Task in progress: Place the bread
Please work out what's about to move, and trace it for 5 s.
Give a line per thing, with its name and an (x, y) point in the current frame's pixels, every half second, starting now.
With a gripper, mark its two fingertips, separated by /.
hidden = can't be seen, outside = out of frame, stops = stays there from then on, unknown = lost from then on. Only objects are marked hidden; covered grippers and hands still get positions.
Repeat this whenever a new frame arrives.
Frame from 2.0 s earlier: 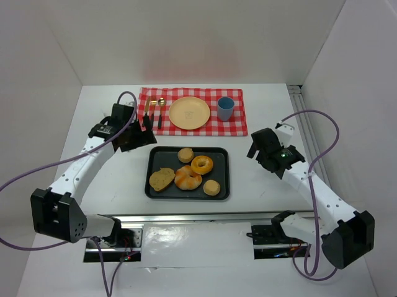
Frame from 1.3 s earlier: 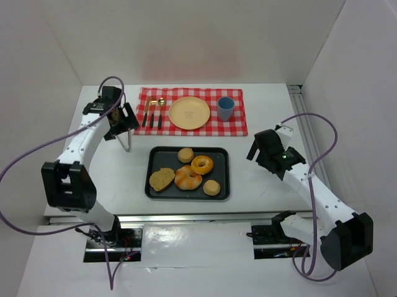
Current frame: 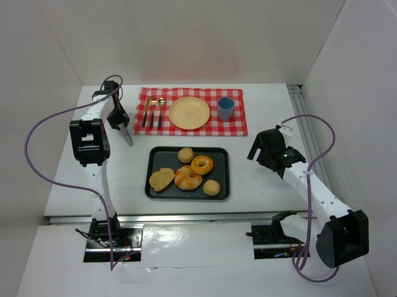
metal tongs: (123, 126) (117, 112) (157, 149) (175, 164) (181, 167) (182, 159) (177, 122) (176, 114) (175, 118) (180, 162) (187, 176)
glazed orange bagel: (202, 165) (202, 165) (202, 165) (202, 165) (202, 165) (202, 156) (193, 116) (189, 109) (186, 112) stops
robot's left gripper: (118, 129)/(125, 126) (114, 108)/(119, 106) (152, 152)/(162, 153) (166, 166)/(179, 167) (175, 170)/(187, 170) (182, 165)/(185, 165) (176, 116)/(179, 115) (174, 118)/(179, 117) (169, 113)/(178, 112) (177, 166)/(185, 168) (182, 179)/(190, 182)

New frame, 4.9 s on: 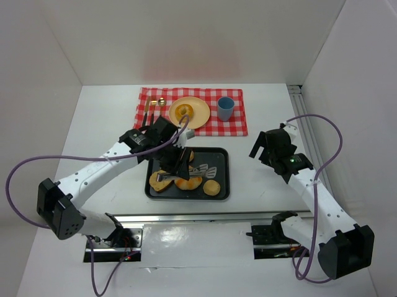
metal tongs: (187, 174) (186, 184) (189, 182) (189, 180) (188, 151) (188, 122) (182, 117) (172, 161) (167, 183) (168, 182) (172, 155)
small round bun: (212, 187) (213, 189) (214, 189) (214, 183) (206, 150) (199, 117) (198, 114) stops
large striped bread roll: (188, 178) (188, 178) (188, 178) (188, 178) (188, 178) (188, 178) (188, 178) (188, 178) (188, 178) (189, 178) (194, 146)
robot's left gripper: (181, 175)/(189, 178) (185, 186)/(189, 187) (182, 182)/(191, 186) (188, 186)/(189, 186) (183, 136)/(184, 136) (183, 123)/(191, 122) (177, 116)/(186, 115) (164, 167)/(174, 169) (161, 186)/(171, 188) (166, 186)/(170, 187) (173, 159)/(178, 160)

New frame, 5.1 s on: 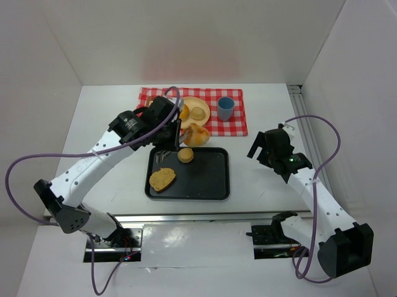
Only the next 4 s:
metal tongs: (173, 145) (177, 119) (179, 124) (179, 124) (172, 118) (138, 112) (113, 115) (119, 131) (119, 131)
large striped bread roll: (195, 135) (189, 109) (190, 115) stops
robot's left gripper: (173, 146)/(178, 147) (175, 117)/(180, 117) (177, 129)/(182, 129) (173, 130)/(184, 130) (171, 122)/(183, 122) (126, 118)/(138, 114) (111, 128)/(122, 123) (108, 126)/(125, 118) (141, 143)/(160, 140)

